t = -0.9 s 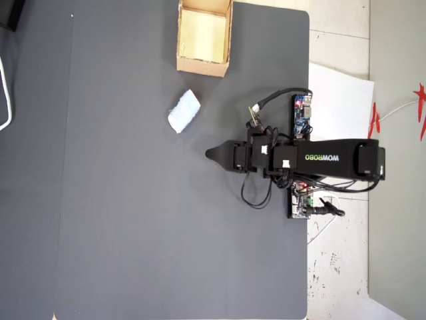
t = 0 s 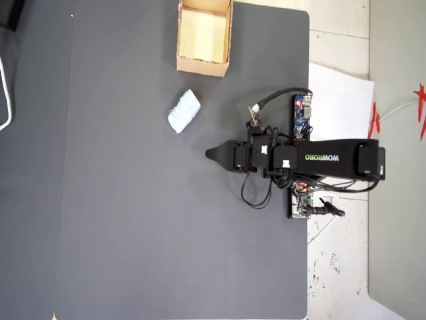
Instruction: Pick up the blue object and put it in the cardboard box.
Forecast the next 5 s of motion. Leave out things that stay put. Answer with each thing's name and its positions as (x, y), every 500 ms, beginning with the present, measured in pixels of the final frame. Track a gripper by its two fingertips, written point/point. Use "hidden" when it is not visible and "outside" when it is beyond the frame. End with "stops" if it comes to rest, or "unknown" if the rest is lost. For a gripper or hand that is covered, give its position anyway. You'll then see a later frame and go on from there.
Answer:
light blue spool of twine: (184, 111) (184, 111) (184, 111) (184, 111) (184, 111) (184, 111) (184, 111) (183, 110) (181, 108) (180, 103) (178, 98)
gripper: (213, 157)/(206, 153) (213, 157)/(206, 153) (213, 157)/(206, 153) (213, 160)/(205, 156) (203, 160)/(198, 161) (189, 133)/(180, 134) (184, 118)/(170, 116) (166, 107)/(161, 106) (166, 102)/(162, 101) (162, 92)/(162, 92) (181, 105)/(171, 95)

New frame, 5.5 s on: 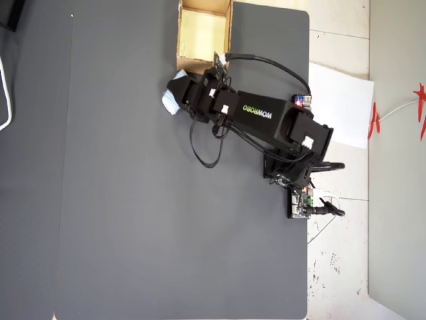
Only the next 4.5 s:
light blue spool of twine: (177, 92) (176, 91) (182, 83) (202, 17) (199, 20) (196, 23) stops
gripper: (171, 97)/(160, 85) (163, 88)/(157, 81) (166, 75)/(163, 70) outside (198, 17)/outside (189, 43)/(189, 26) (182, 107)/(181, 96) (202, 162)/(197, 157) (212, 164)/(205, 160) (212, 162)/(205, 158)

